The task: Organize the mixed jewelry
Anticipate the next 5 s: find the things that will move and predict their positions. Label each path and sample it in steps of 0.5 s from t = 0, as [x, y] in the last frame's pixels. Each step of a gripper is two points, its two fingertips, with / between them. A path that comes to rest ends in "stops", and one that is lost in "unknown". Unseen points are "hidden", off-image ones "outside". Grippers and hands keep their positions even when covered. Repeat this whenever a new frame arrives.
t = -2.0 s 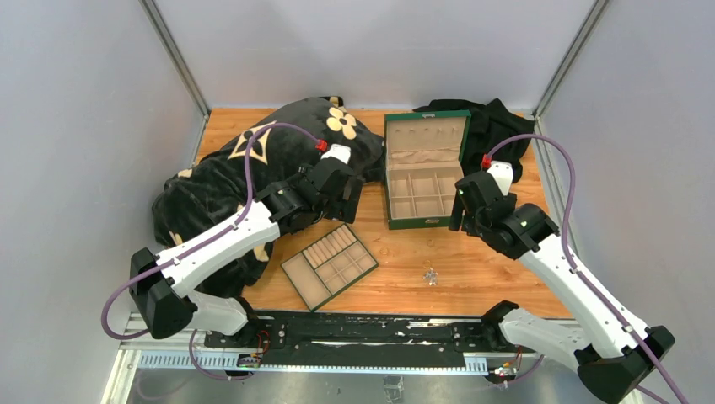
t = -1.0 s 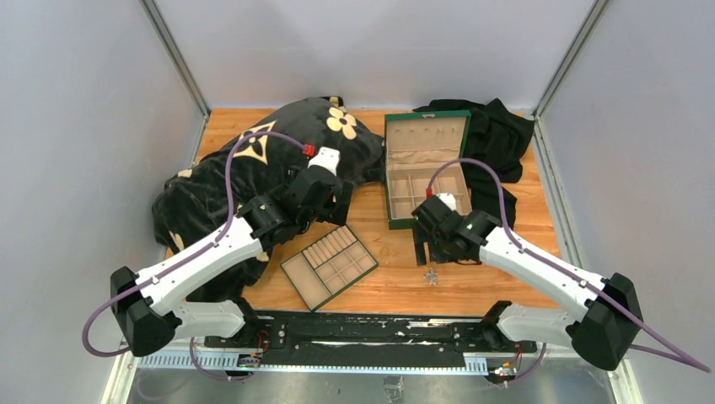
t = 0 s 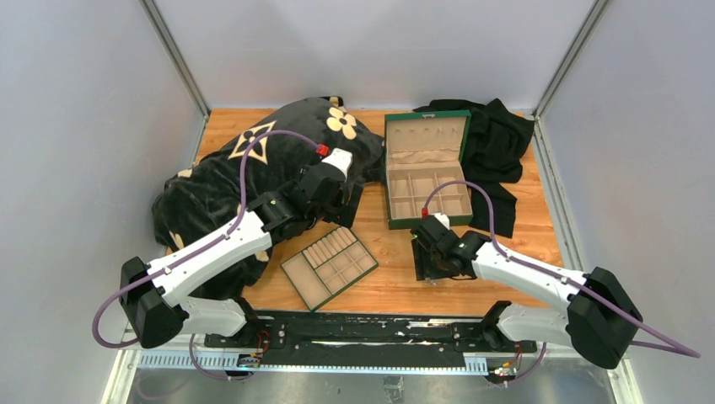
silver chain necklace: [430, 276] hidden hidden hidden hidden hidden [417, 277] [417, 278] [417, 277] [417, 271] [414, 247]
robot's right gripper: [419, 274]/[439, 272] [423, 277]/[436, 275] [428, 274]/[430, 274] [438, 268]/[440, 268] [438, 249]/[440, 248] [432, 238]/[434, 238] [410, 270]/[421, 266] [411, 271]/[420, 268] [415, 273]/[416, 273] [417, 264]/[417, 264] [414, 232]/[414, 232]

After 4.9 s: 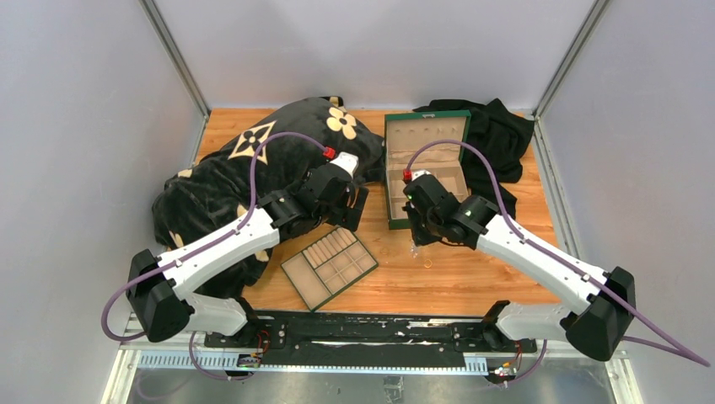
silver chain necklace: [414, 249] [409, 237] [424, 218] [420, 215] [403, 213] [403, 210] [403, 220] [406, 221] [409, 218] [396, 210] [387, 206]
robot's left gripper: [324, 202]/[357, 214] [324, 203]/[357, 214] [328, 195]/[361, 207] [356, 191]/[380, 209] [385, 200]/[393, 222] [403, 207]/[404, 217] [405, 208]/[407, 215] [405, 208]/[406, 209] [400, 203]/[400, 203] [391, 198]/[391, 198] [386, 200]/[386, 200]
robot's right gripper: [415, 236]/[415, 236] [411, 223]/[412, 223] [425, 206]/[425, 206] [427, 198]/[427, 198] [408, 203]/[408, 203] [408, 208]/[408, 208] [408, 208]/[408, 208] [408, 208]/[408, 208] [408, 208]/[413, 204] [406, 212]/[415, 205] [393, 206]/[404, 196]

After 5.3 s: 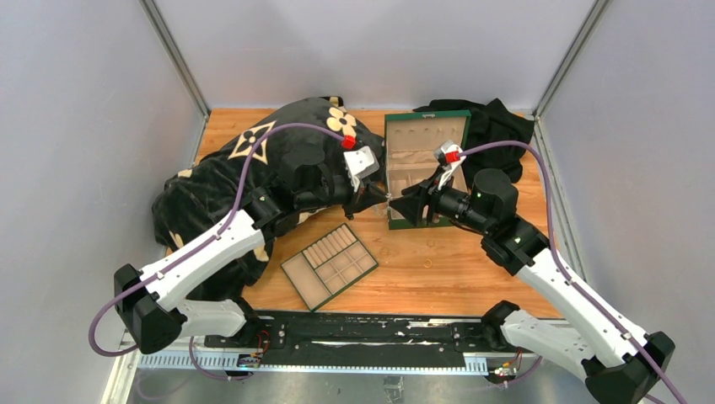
robot's left gripper: [386, 198]/[386, 198] [386, 196]/[386, 196] [387, 196]/[387, 196] [387, 194]/[387, 195] [387, 195]/[387, 195] [387, 194]/[387, 194] [386, 194]/[386, 194] [385, 192]/[385, 192] [383, 198]/[383, 198] [394, 199]/[395, 200] [380, 174]/[393, 187]
robot's right gripper: [389, 202]/[400, 192] [387, 209]/[396, 200] [388, 206]/[392, 201] [391, 206]/[391, 206] [386, 208]/[389, 206] [383, 204]/[386, 201] [384, 201]/[384, 201] [391, 204]/[391, 204] [398, 210]/[398, 210] [395, 197]/[395, 197] [398, 175]/[398, 175]

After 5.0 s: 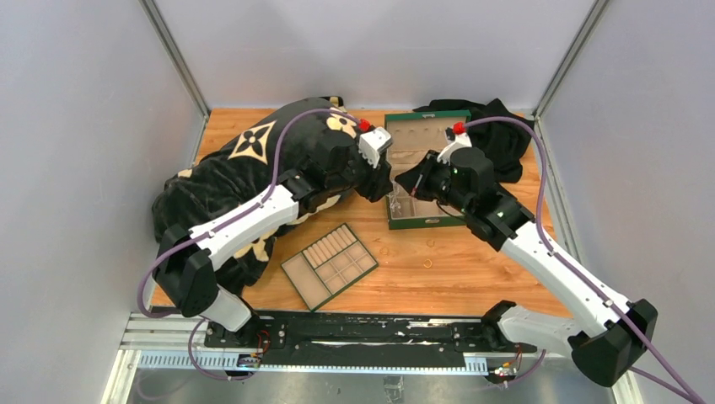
silver chain necklace: [394, 200] [397, 182] [399, 166] [395, 155] [395, 150] [395, 150] [395, 150] [396, 149] [397, 147] [398, 141] [398, 140]
robot's left gripper: [381, 174]/[394, 187] [353, 160]/[370, 174] [340, 161]/[359, 174] [331, 164]/[350, 177] [328, 168]/[346, 182] [327, 168]/[345, 182] [327, 167]/[345, 182] [327, 168]/[344, 183] [327, 168]/[344, 183] [326, 171]/[344, 185] [317, 172]/[339, 184]
robot's right gripper: [398, 177]/[398, 177] [399, 164]/[399, 164] [403, 141]/[403, 141] [400, 132]/[400, 132] [398, 128]/[398, 128] [400, 127]/[400, 127] [399, 125]/[399, 125] [401, 124]/[401, 124] [400, 125]/[402, 126] [400, 124]/[406, 129] [453, 140]/[472, 145]

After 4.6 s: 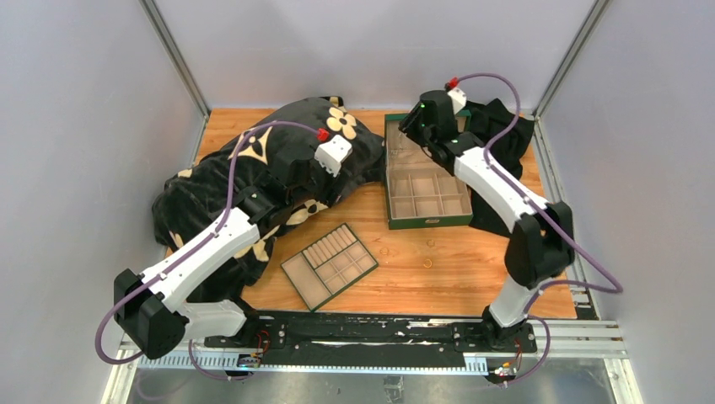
small gold ring: [428, 263] [428, 263] hidden hidden [428, 263] [427, 262] [427, 261] hidden [384, 219] stops
robot's left gripper: [326, 171]/[344, 185] [311, 175]/[336, 187] [295, 236]/[320, 242] [300, 239]/[325, 243] [303, 238]/[327, 242] [303, 238]/[327, 242] [316, 221]/[340, 225] [357, 221]/[373, 223] [371, 219]/[381, 221] [373, 214]/[381, 215] [375, 213]/[380, 214]
robot's right gripper: [403, 122]/[412, 128] [452, 160]/[471, 163] [438, 251]/[455, 250] [423, 266]/[434, 264] [427, 262]/[435, 260] [428, 260]/[431, 259] [426, 254]/[426, 254] [399, 224]/[399, 224] [385, 214]/[385, 214] stops

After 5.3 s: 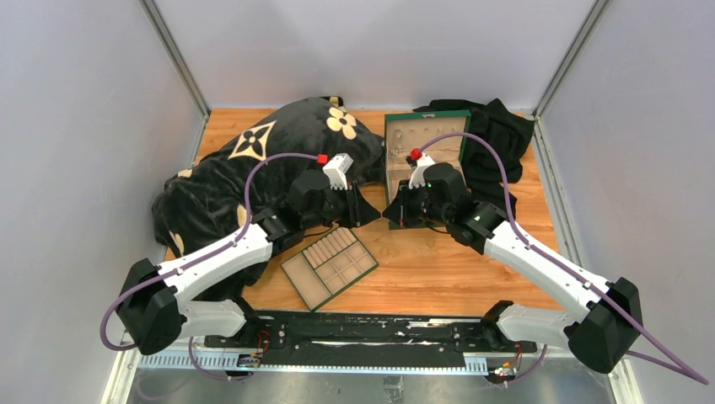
robot's left gripper: [376, 214]/[380, 214] [378, 214]/[381, 214] [380, 214]/[380, 214] [379, 215]/[379, 215] [382, 216]/[382, 216] [382, 218]/[382, 218] [382, 218]/[382, 218] [375, 217]/[383, 224] [330, 223]/[348, 229] [278, 204]/[304, 203] [266, 187]/[294, 184]
robot's right gripper: [384, 213]/[384, 213] [384, 213]/[384, 213] [384, 213]/[384, 213] [386, 203]/[397, 201] [381, 215]/[387, 213] [383, 219]/[385, 219] [385, 218]/[385, 218] [391, 216]/[391, 216] [392, 211]/[392, 211] [362, 229]/[362, 229] [359, 234]/[359, 234]

